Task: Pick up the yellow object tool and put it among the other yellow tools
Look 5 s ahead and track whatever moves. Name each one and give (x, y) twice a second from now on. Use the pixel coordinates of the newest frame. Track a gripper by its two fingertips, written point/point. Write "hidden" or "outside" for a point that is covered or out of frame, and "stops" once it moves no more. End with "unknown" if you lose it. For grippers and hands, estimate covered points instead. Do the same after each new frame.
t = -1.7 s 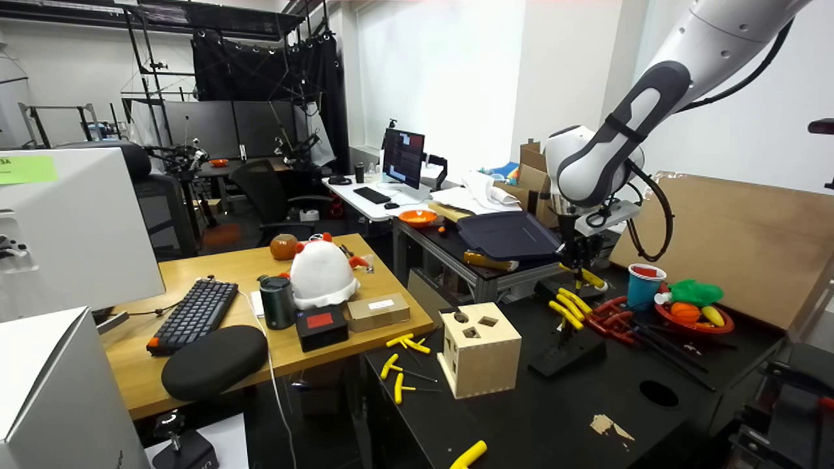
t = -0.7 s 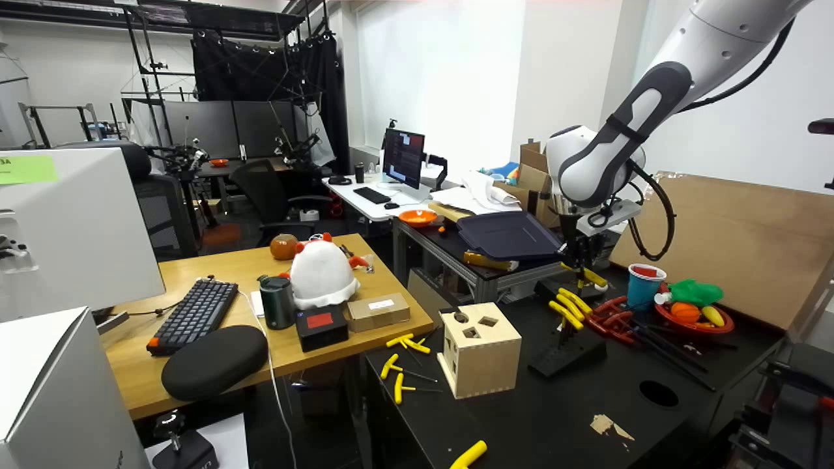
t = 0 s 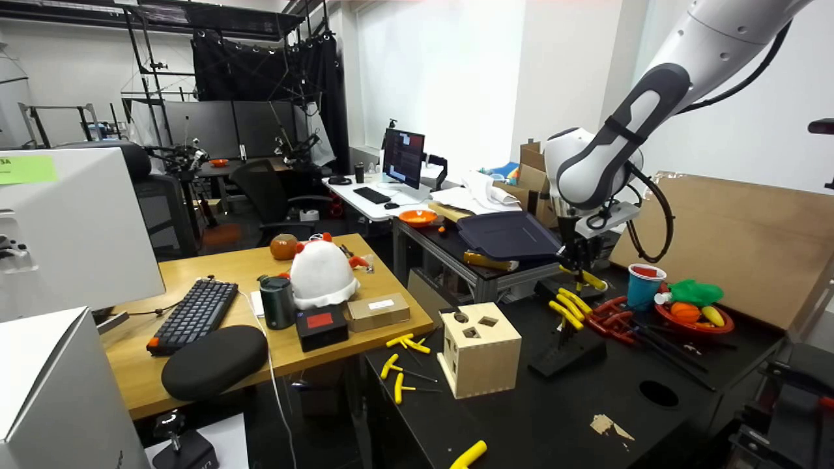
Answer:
gripper: (586, 277)/(580, 280) (586, 277)/(580, 280) (587, 277)/(580, 280) (587, 277)/(580, 280) (587, 277)/(581, 281) (590, 277)/(583, 279) (590, 279)/(583, 282) (588, 278)/(582, 281) (593, 279)/(587, 283) (595, 280)/(588, 284) (604, 277)/(584, 289)

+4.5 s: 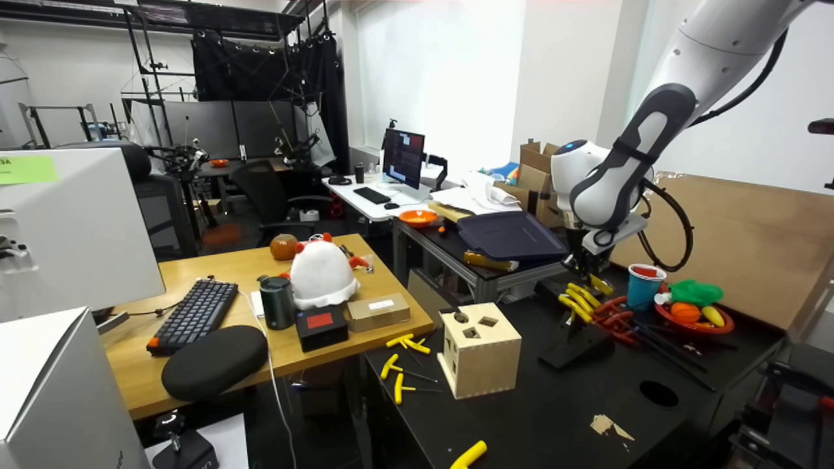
gripper: (594, 280)/(588, 284) (604, 277)/(584, 289) (613, 273)/(585, 289) (623, 259)/(593, 275) (634, 257)/(603, 272) (634, 274)/(602, 290) (628, 262)/(599, 279) (626, 255)/(597, 274) (625, 262)/(596, 280) (625, 261)/(595, 279) (624, 238)/(596, 255)

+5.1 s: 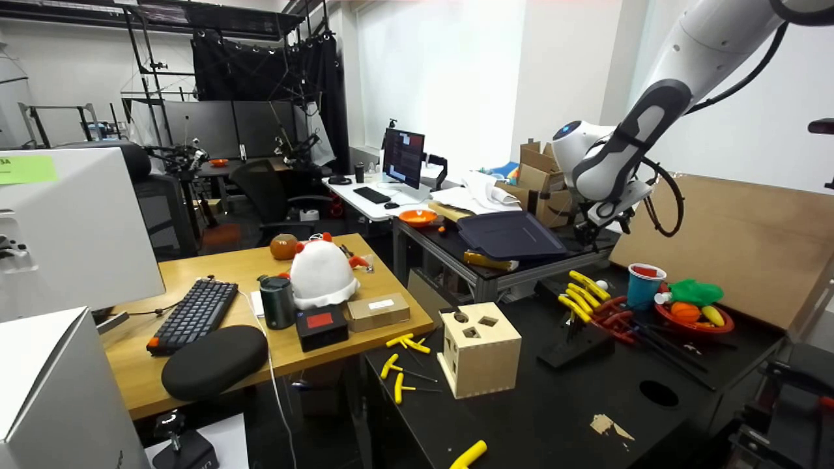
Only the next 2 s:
gripper: (624, 233)/(597, 251) (626, 209)/(600, 224) (623, 190)/(598, 202) (616, 175)/(590, 184) (609, 165)/(582, 168)

